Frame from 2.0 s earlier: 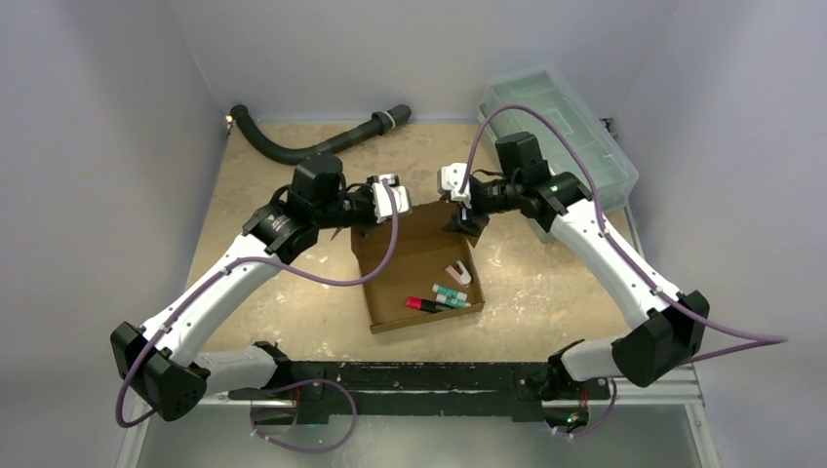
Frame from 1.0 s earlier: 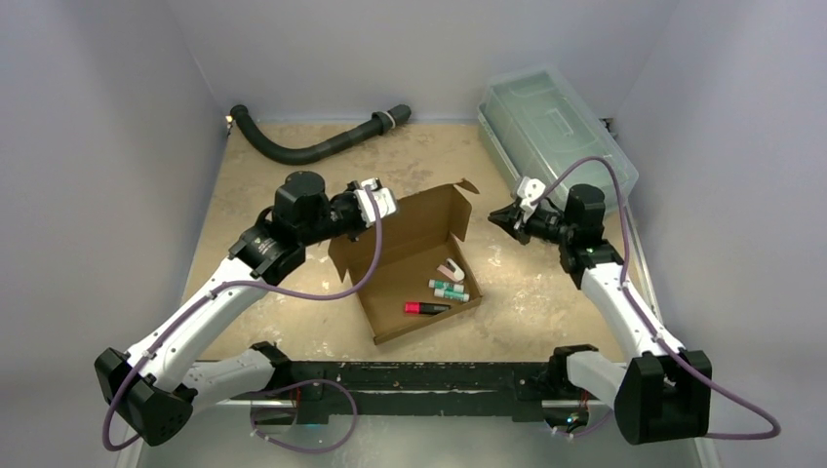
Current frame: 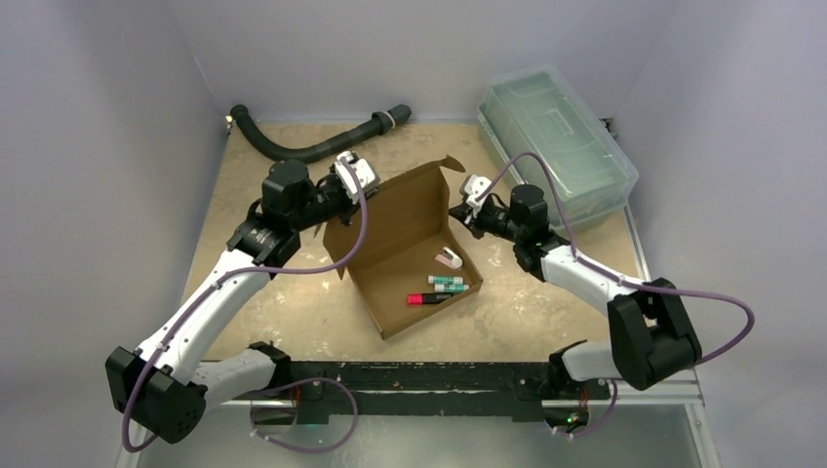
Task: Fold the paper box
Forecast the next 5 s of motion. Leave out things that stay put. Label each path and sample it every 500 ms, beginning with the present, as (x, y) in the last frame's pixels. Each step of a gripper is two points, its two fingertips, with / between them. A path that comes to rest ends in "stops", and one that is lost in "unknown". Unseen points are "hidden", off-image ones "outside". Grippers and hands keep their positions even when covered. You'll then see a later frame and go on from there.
brown cardboard box: (403, 247) (406, 251) (406, 252) (412, 255) (413, 257) (417, 256) stops
small pink and white stapler: (450, 259) (452, 262) (454, 266) (459, 271) stops
robot's left gripper: (377, 187)/(378, 189) (384, 191)/(384, 192) (385, 191)/(385, 192) (398, 191)/(398, 193) (401, 192)/(402, 193) (358, 170)/(380, 191) (317, 232)/(327, 232) (337, 224)/(341, 224) (358, 225)/(360, 225) (361, 236)/(363, 236) (352, 241)/(354, 241)
robot's right gripper: (448, 211)/(448, 211) (450, 209)/(450, 209) (484, 206)/(492, 188) (459, 194)/(461, 147) (438, 197)/(437, 186) (444, 197)/(444, 197) stops

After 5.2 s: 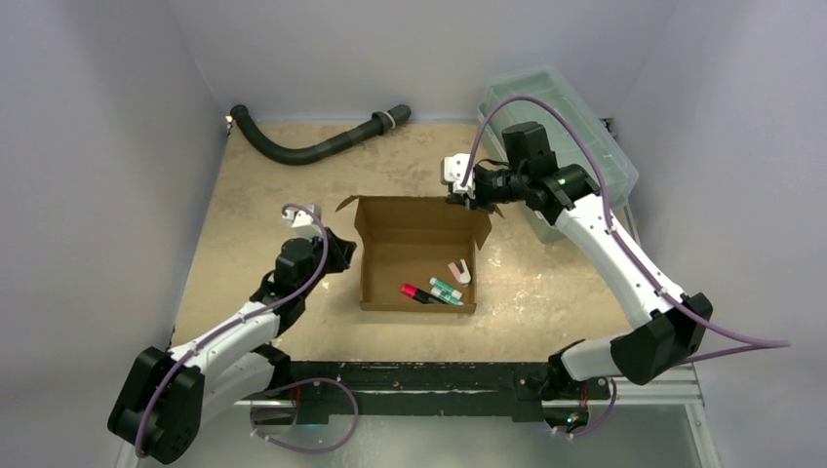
small pink and white stapler: (459, 271) (459, 271) (459, 271) (459, 271) (459, 269) (454, 266) (449, 262) (447, 260) stops
robot's left gripper: (352, 243)/(354, 243) (326, 225)/(342, 227) (370, 162)/(389, 195) (404, 186)/(406, 198) (406, 197)/(406, 199) (393, 201)/(394, 202) (387, 205)/(388, 206) stops
robot's right gripper: (446, 200)/(446, 200) (447, 201)/(447, 201) (447, 201)/(447, 201) (446, 201)/(446, 201) (445, 217)/(445, 195) (482, 216)/(490, 185) (487, 220)/(487, 220) (478, 209)/(478, 209) (469, 211)/(469, 211) (453, 223)/(453, 223) (455, 221)/(455, 221)

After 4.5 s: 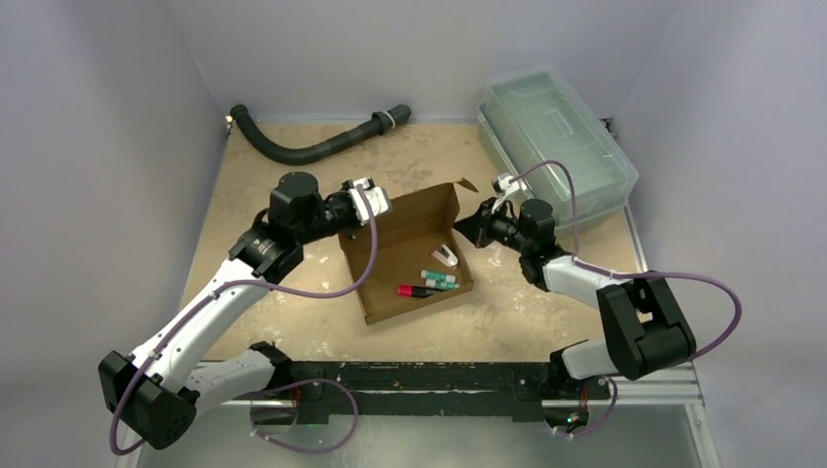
robot's left gripper: (385, 202)/(385, 204) (385, 207)/(385, 209) (385, 211)/(386, 212) (387, 217)/(387, 218) (390, 230)/(390, 232) (392, 237)/(396, 256) (395, 236)/(400, 266) (399, 248)/(401, 251) (395, 261)/(396, 262) (392, 251)/(396, 254) (339, 246)/(368, 247)
robot's right gripper: (453, 223)/(453, 223) (456, 221)/(456, 221) (471, 204)/(471, 204) (481, 201)/(492, 180) (483, 235)/(490, 203) (485, 240)/(491, 207) (485, 241)/(491, 207) (474, 236)/(476, 222) (451, 259)/(451, 259) (453, 256)/(454, 254) (454, 266)/(453, 252)

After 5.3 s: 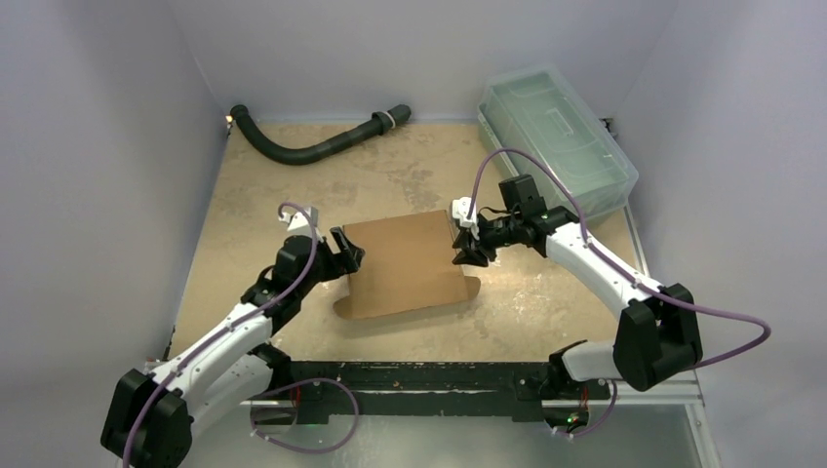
brown cardboard box: (407, 266) (415, 262) (421, 260) (422, 259) (422, 259) (423, 259) (423, 259) (423, 259) (425, 256) (428, 249) (429, 248)
robot's left gripper: (334, 257)/(361, 250) (352, 254)/(360, 252) (364, 244)/(369, 242) (349, 248)/(366, 245) (355, 257)/(377, 256) (359, 260)/(380, 257) (365, 264)/(382, 261) (365, 262)/(382, 260) (369, 264)/(382, 262) (372, 251)/(385, 248) (357, 235)/(376, 231)
robot's right gripper: (452, 261)/(452, 247) (452, 258)/(452, 244) (453, 257)/(454, 242) (463, 230)/(468, 222) (461, 243)/(483, 222) (461, 248)/(479, 235) (462, 240)/(481, 233) (463, 246)/(479, 243) (463, 253)/(475, 251) (464, 244)/(481, 240) (469, 236)/(488, 219)

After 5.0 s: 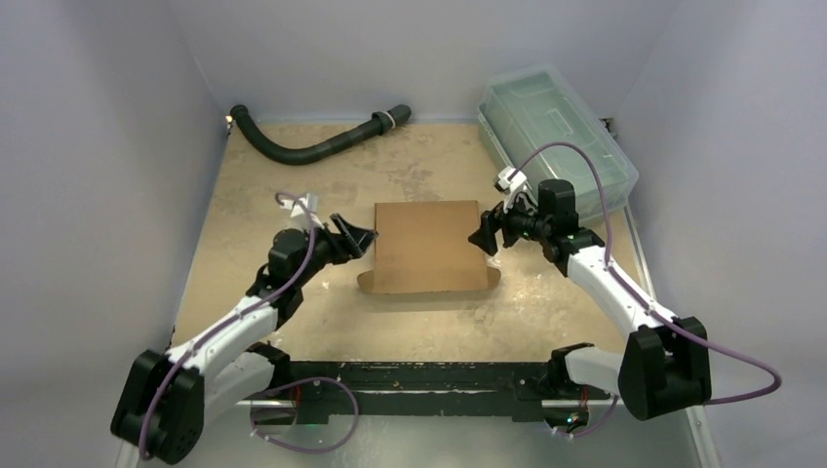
robot's left gripper: (355, 236)/(375, 232) (349, 274)/(366, 267) (349, 250)/(370, 245) (364, 250)/(385, 246) (371, 252)/(388, 249) (368, 246)/(384, 241) (368, 257)/(378, 250) (369, 257)/(373, 254) (371, 259)/(374, 257) (356, 267)/(368, 263) (354, 286)/(366, 280)
robot's right gripper: (469, 237)/(488, 219) (477, 239)/(491, 222) (496, 234)/(497, 232) (485, 244)/(486, 243) (477, 249)/(478, 247) (478, 245)/(480, 243) (478, 247)/(482, 243) (480, 243)/(486, 236) (478, 243)/(492, 223) (473, 284)/(471, 244) (464, 249)/(474, 225)

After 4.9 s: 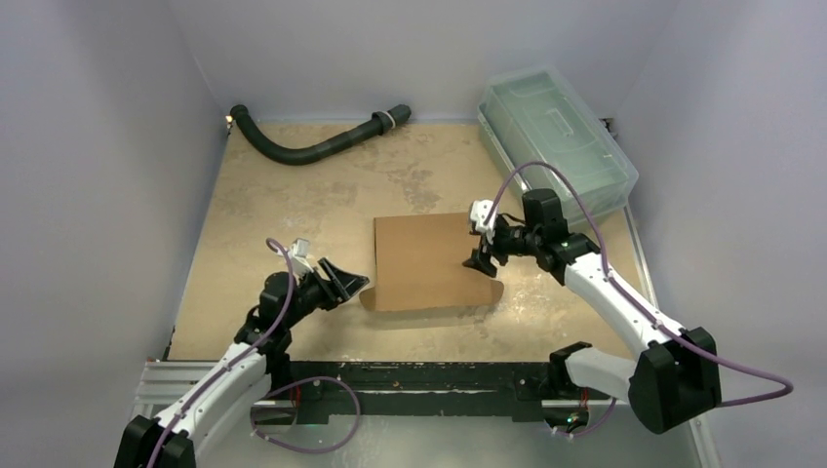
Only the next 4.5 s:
robot's left gripper: (354, 284)/(366, 279) (349, 287)/(364, 279) (353, 297)/(367, 288) (357, 293)/(370, 286) (348, 298)/(368, 286) (343, 295)/(366, 284) (347, 273)/(370, 265) (353, 261)/(369, 255) (348, 240)/(353, 239) (353, 243)/(357, 242)
robot's right gripper: (463, 262)/(469, 233) (457, 208)/(476, 192) (469, 233)/(490, 224) (463, 240)/(481, 239) (458, 239)/(468, 239) (459, 232)/(473, 225) (471, 278)/(473, 239) (468, 290)/(465, 249) stops

